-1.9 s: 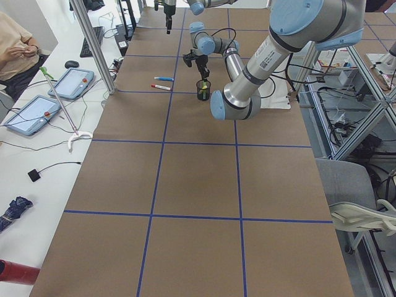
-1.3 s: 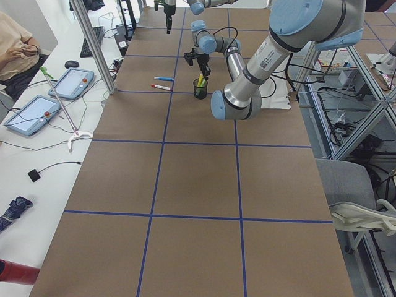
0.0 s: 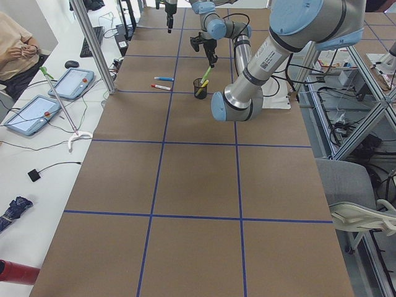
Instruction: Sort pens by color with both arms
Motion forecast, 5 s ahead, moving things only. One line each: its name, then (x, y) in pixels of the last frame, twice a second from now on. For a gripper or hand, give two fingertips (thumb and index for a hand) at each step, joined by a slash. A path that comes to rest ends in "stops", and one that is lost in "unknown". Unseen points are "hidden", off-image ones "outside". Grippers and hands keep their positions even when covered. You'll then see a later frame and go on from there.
green highlighter: (205, 75) (196, 67) (184, 61) (167, 60) (162, 69) (158, 80) (154, 90) (156, 95) stops
robot's left gripper: (213, 67)/(211, 66) (206, 59)/(205, 57) (192, 57)/(192, 55) (173, 59)/(173, 57) (155, 69)/(156, 67) (150, 87)/(151, 85) (160, 94)/(161, 92) (162, 94)/(164, 92) (160, 92)/(166, 83) (157, 83)/(163, 74) (156, 77)/(163, 68)
robot's right gripper: (170, 33)/(169, 27) (170, 33)/(169, 27) (170, 34)/(169, 27) (170, 34)/(169, 27) (170, 34)/(169, 28) (170, 34)/(169, 28) (170, 34)/(169, 28) (170, 34)/(169, 28) (170, 34)/(169, 28) (169, 34)/(170, 29) (173, 38)/(175, 32)

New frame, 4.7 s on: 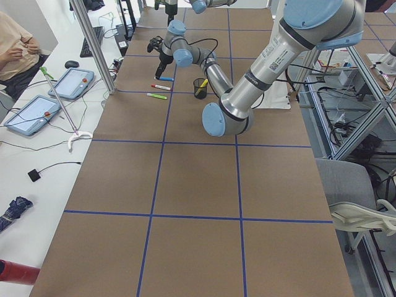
hand on the right: (27, 45)/(25, 50) (28, 46)/(27, 51) (29, 47)/(29, 52) (30, 48)/(30, 53) (32, 50)/(33, 56) stops
robot's left gripper: (157, 79)/(163, 69) (150, 79)/(159, 70) (143, 87)/(154, 78) (147, 91)/(157, 82) stops
robot's right gripper: (170, 35)/(171, 30) (178, 43)/(179, 36) (192, 57)/(191, 49) (199, 71)/(197, 62) (204, 77)/(203, 71) (207, 82)/(205, 78) (207, 83)/(206, 79) (208, 82)/(207, 79) (207, 81)/(207, 79) (204, 65)/(204, 64) (194, 49)/(194, 47)

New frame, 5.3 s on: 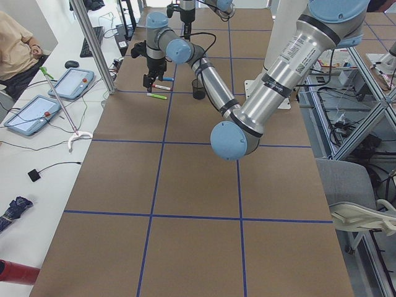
yellow highlighter: hidden hidden hidden (152, 91) (151, 96) (151, 101) (150, 105) stops
hand on the right: (32, 51)/(34, 58) (32, 51)/(34, 58) (32, 51)/(34, 58) (32, 51)/(33, 57) (31, 50)/(31, 57) (29, 49)/(29, 56) (28, 48)/(27, 55) (28, 47)/(26, 53) stops
robot's left gripper: (150, 92)/(160, 81) (147, 93)/(158, 83) (134, 102)/(146, 91) (129, 105)/(142, 94) (129, 105)/(142, 94) (129, 105)/(142, 94) (133, 106)/(146, 95) (135, 106)/(147, 95) (136, 106)/(148, 95) (135, 108)/(148, 97) (125, 121)/(138, 109)
robot's right gripper: (187, 45)/(187, 43) (165, 55)/(166, 53) (154, 72)/(155, 71) (160, 93)/(162, 92) (160, 100)/(161, 98) (157, 99)/(158, 98) (153, 101)/(158, 93) (148, 91)/(154, 82) (142, 68)/(148, 60) (156, 41)/(158, 34) (173, 16)/(171, 9)

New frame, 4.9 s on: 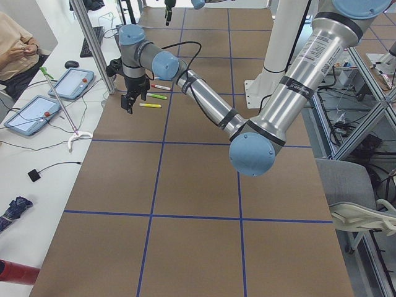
robot's left gripper: (129, 115)/(142, 103) (110, 147)/(127, 132) (124, 195)/(138, 176) (163, 216)/(173, 194) (170, 215)/(178, 193) stops
robot's right gripper: (170, 22)/(168, 15) (185, 1)/outside outside outside outside (196, 2)/outside (193, 3)/outside (197, 4)/outside stops

